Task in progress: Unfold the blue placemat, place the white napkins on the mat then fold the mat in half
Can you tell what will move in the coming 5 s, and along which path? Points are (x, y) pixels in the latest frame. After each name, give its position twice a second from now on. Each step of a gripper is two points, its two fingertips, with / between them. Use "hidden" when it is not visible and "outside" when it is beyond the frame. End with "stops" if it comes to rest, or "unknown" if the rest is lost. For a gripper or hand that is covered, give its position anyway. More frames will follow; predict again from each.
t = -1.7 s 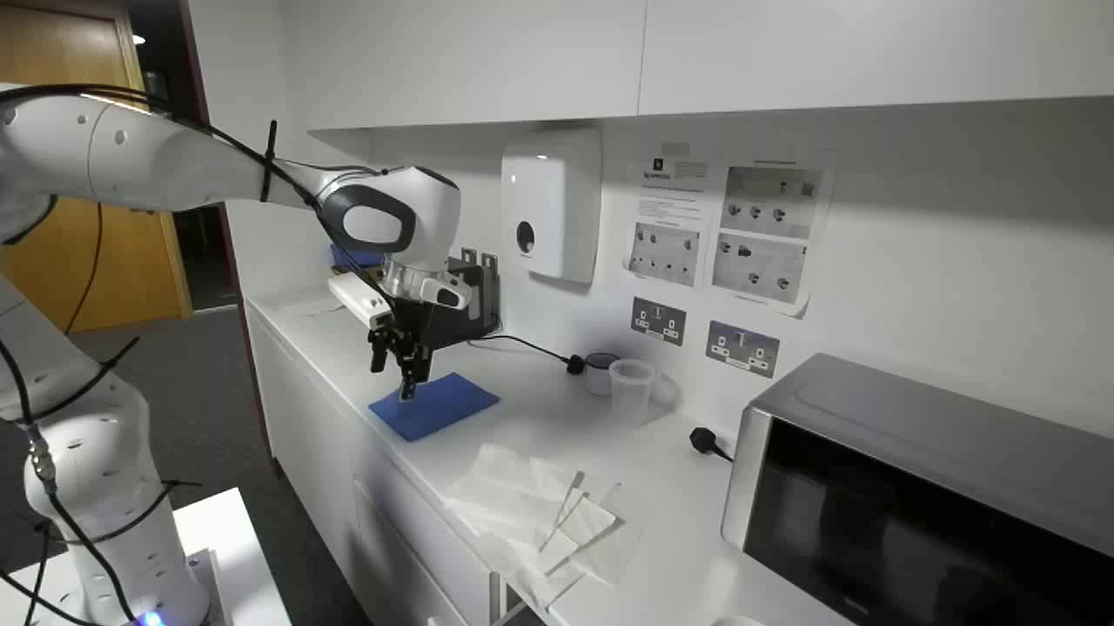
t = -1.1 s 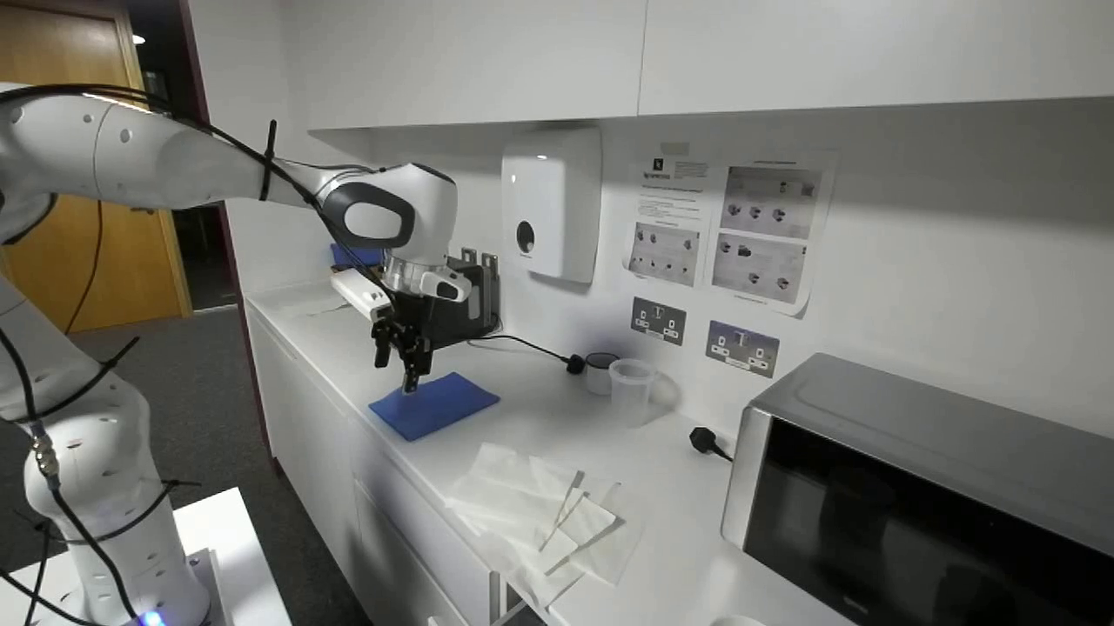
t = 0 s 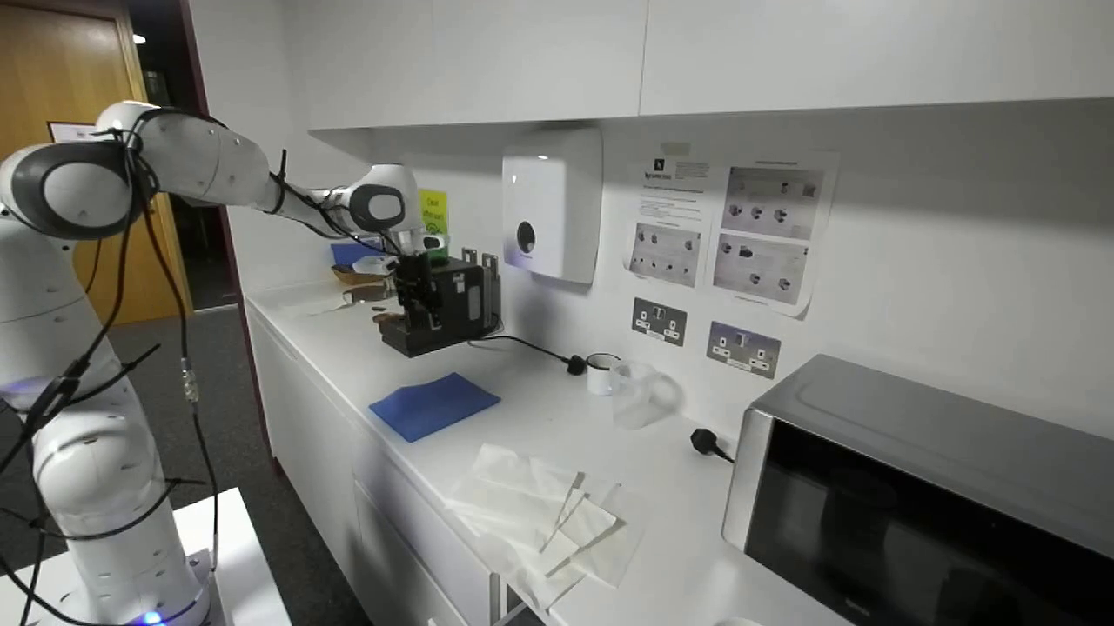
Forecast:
gripper: (437, 329)/(417, 325) (456, 330)/(441, 327) (452, 334)/(439, 331) (413, 339)/(412, 339) (408, 347)/(409, 352) (425, 353)/(422, 361) (431, 349)/(418, 361) (425, 347)/(405, 358) (410, 359)/(386, 368) (406, 363)/(386, 371) (402, 370)/(386, 377)

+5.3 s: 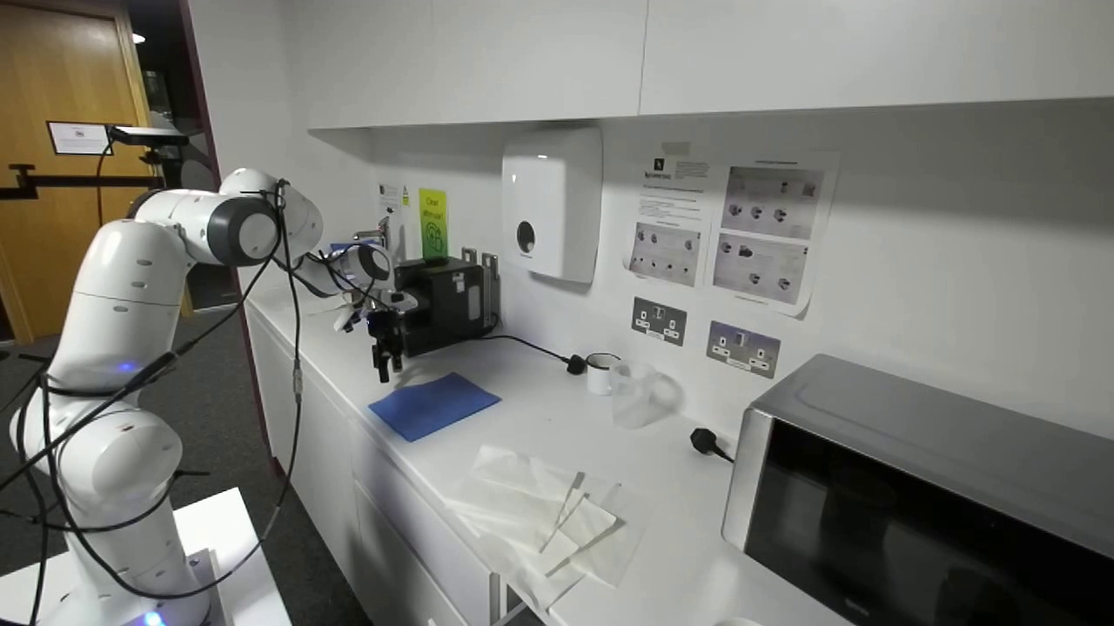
gripper: (399, 373)/(387, 382) (400, 371)/(390, 384) (404, 373)/(393, 387) (404, 377)/(394, 392) (405, 378)/(394, 395) (403, 379)/(394, 395) (401, 386)/(398, 392) (400, 388)/(400, 388) (403, 377)/(403, 377) (409, 361)/(409, 362) (404, 365)/(404, 365)

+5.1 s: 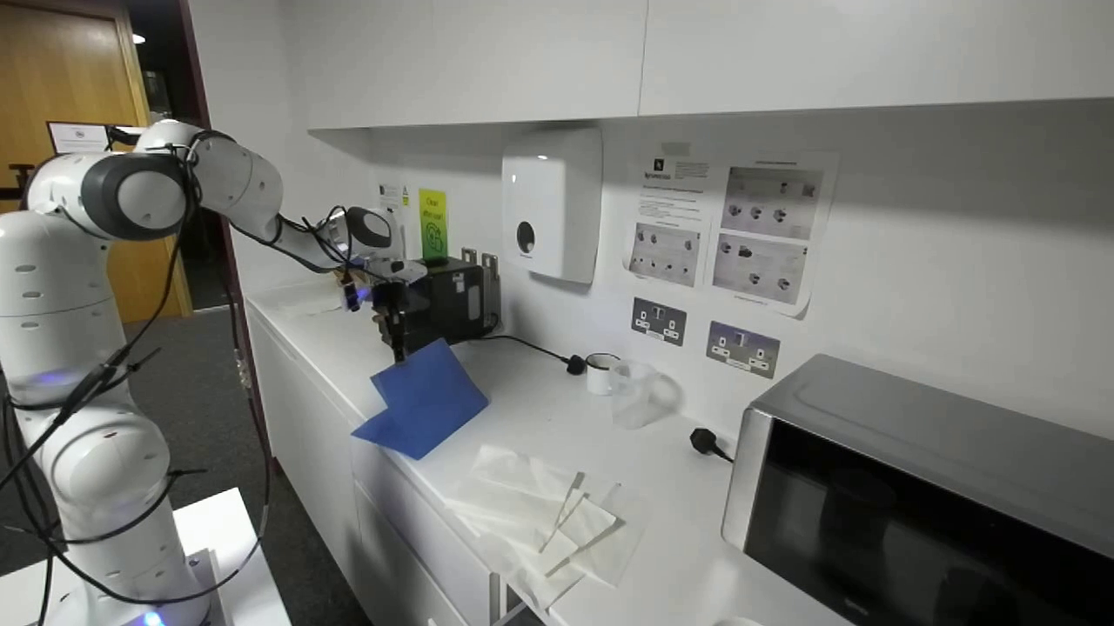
gripper: (403, 365)/(403, 366) (403, 361)/(403, 361) (416, 349)/(416, 349) (438, 344)/(438, 344) (448, 343)/(448, 343) (450, 345)/(450, 345) (449, 349)/(448, 349) (448, 353)/(448, 353) (448, 353)/(448, 353) (446, 353)/(446, 353) (436, 351)/(436, 351)

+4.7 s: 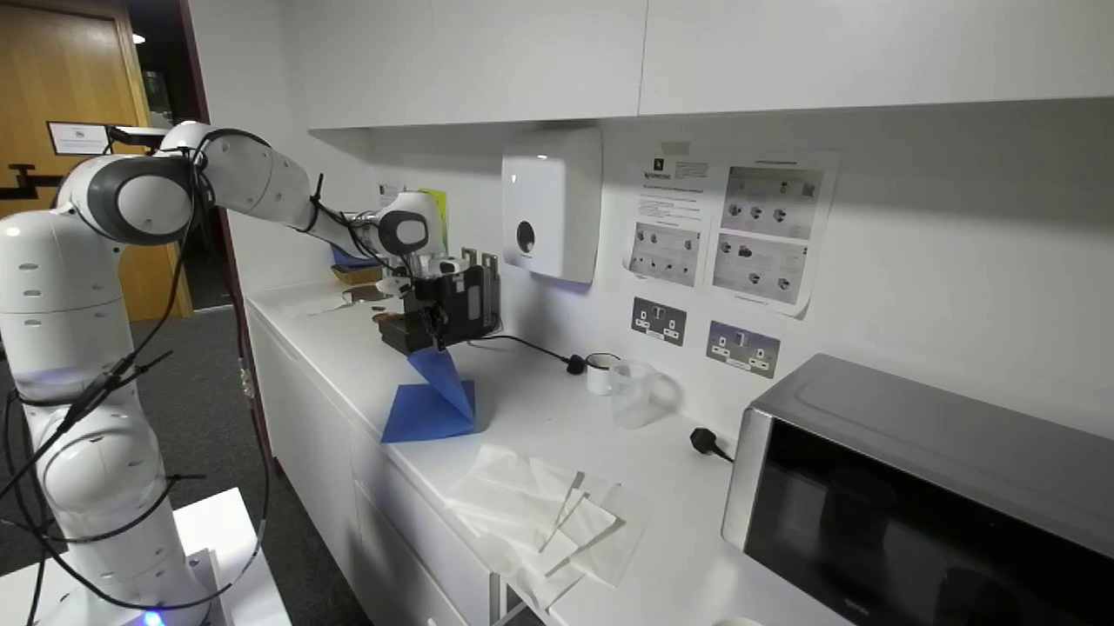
blue placemat: (433, 400) (426, 395) (425, 386) (429, 372) (430, 369) (431, 371) (432, 374) (440, 380) stops
gripper: (442, 353)/(442, 353) (433, 348)/(433, 348) (424, 339)/(424, 339) (428, 329)/(428, 328) (438, 321)/(438, 321) (442, 324)/(442, 324) (445, 341)/(445, 341) (461, 360)/(461, 360) (466, 365)/(466, 365) (462, 365)/(462, 365) (455, 377)/(460, 359)

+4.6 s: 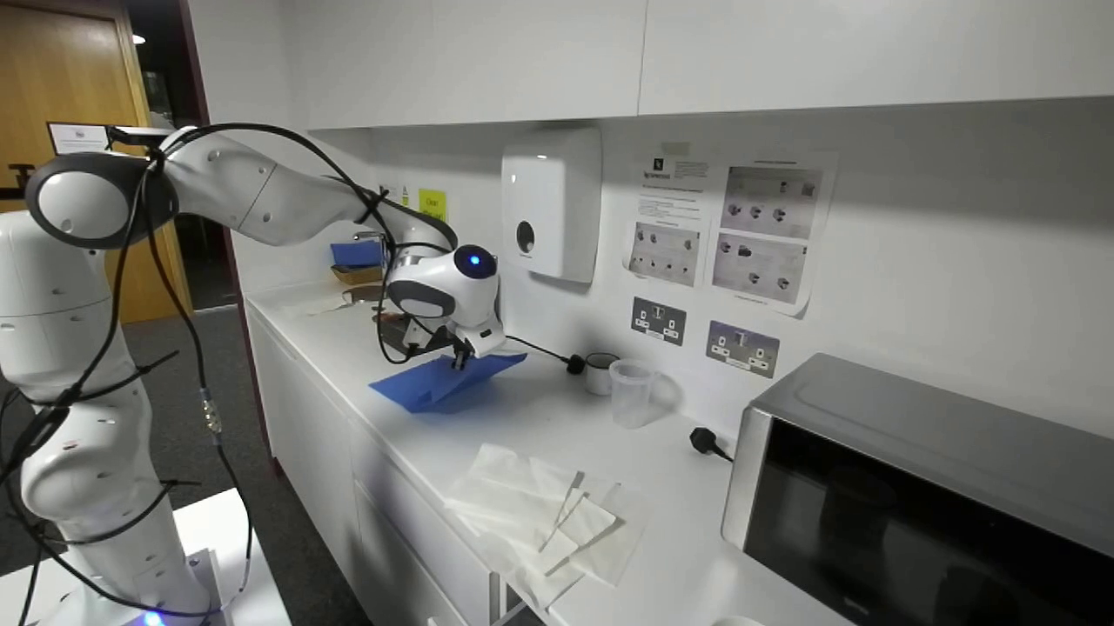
gripper: (461, 367)/(462, 364) (454, 379)/(459, 358) (450, 381)/(455, 355) (452, 366)/(456, 339) (443, 368)/(450, 343) (438, 387)/(444, 371) (442, 407)/(433, 396) (460, 417)/(435, 410) (469, 416)/(440, 412) stops

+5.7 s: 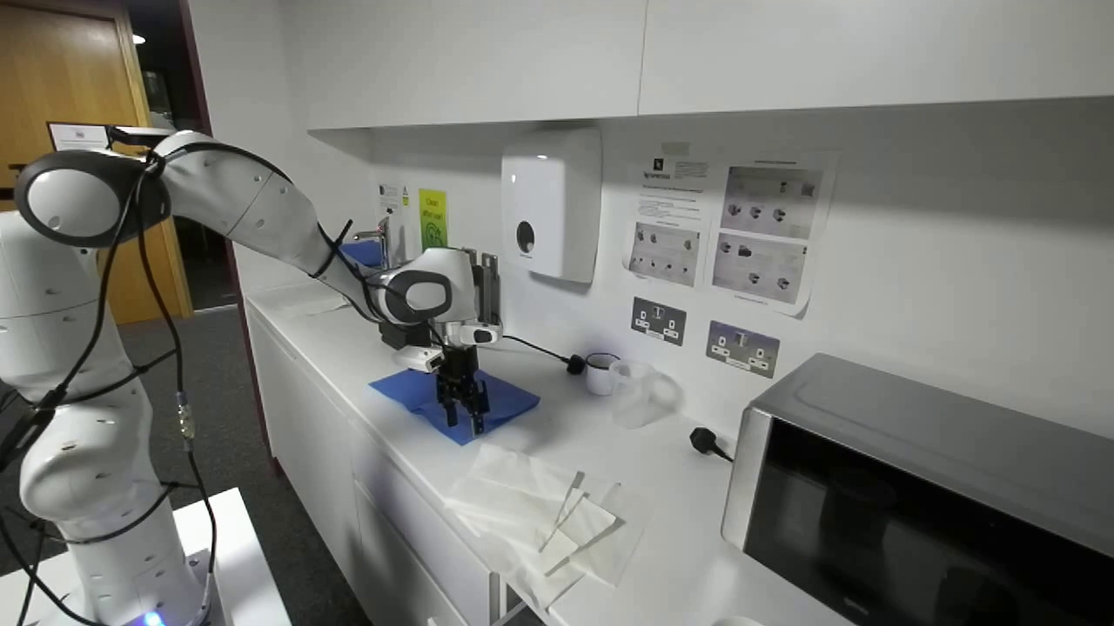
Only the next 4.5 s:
white napkin: (512, 496) (512, 496) (512, 496) (512, 496) (512, 496) (513, 496) (517, 495) (528, 489) (532, 473) (528, 448)
gripper: (478, 435)/(454, 426) (488, 441)/(466, 433) (495, 444)/(478, 435) (494, 449)/(481, 440) (496, 454)/(485, 446) (494, 457)/(488, 452) (492, 457)/(492, 456) (501, 449)/(500, 449) (502, 432)/(502, 432) (495, 409)/(495, 409)

